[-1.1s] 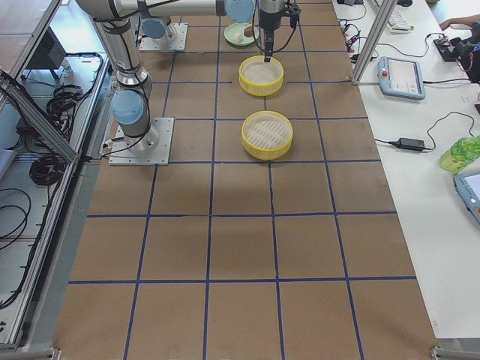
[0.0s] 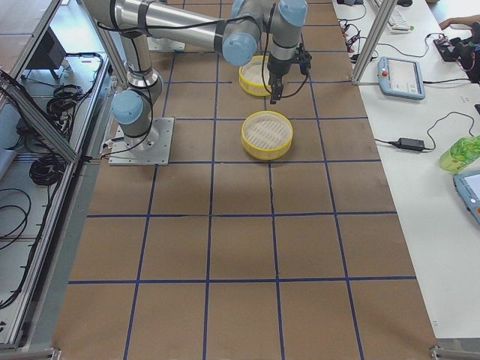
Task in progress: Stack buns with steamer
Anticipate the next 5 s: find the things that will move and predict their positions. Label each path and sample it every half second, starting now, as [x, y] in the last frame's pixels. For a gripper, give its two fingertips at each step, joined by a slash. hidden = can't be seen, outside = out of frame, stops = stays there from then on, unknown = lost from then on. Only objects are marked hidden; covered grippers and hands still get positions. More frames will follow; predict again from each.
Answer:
yellow steamer basket: [267, 135] [267, 135] [267, 135] [267, 136] [266, 138] [267, 120] [264, 99] [266, 81] [269, 64] [267, 64] [264, 65]
right gripper: [273, 103]/[275, 99] [274, 155]/[278, 150] [272, 165]/[275, 160] [270, 166]/[273, 161] [270, 162]/[272, 160] [272, 141]/[274, 139] [269, 120]/[271, 118] [269, 99]/[270, 97] [271, 79]/[272, 76] [269, 78]/[270, 76] [267, 79]/[268, 76]
left gripper: outside [242, 25]/[244, 22] [241, 33]/[243, 29] [243, 35]/[245, 31] [248, 31]/[249, 28] [255, 40]/[256, 37] [260, 59]/[261, 55] [259, 58]/[260, 54] [257, 45]/[257, 41] [253, 40]/[254, 36] [250, 35]/[251, 32]

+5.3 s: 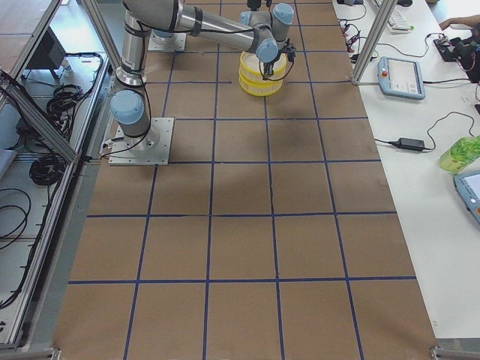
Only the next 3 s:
right gripper: [265, 79]/[266, 76] [267, 76]/[268, 73] [269, 73]/[270, 69] [265, 70]/[266, 65] [254, 66]/[256, 62] [255, 64]/[256, 60] [257, 62]/[257, 58]
left gripper: [248, 33]/[250, 29] [254, 44]/[255, 40] [260, 55]/[261, 51] [262, 53]/[263, 49] [262, 40]/[263, 36] outside outside

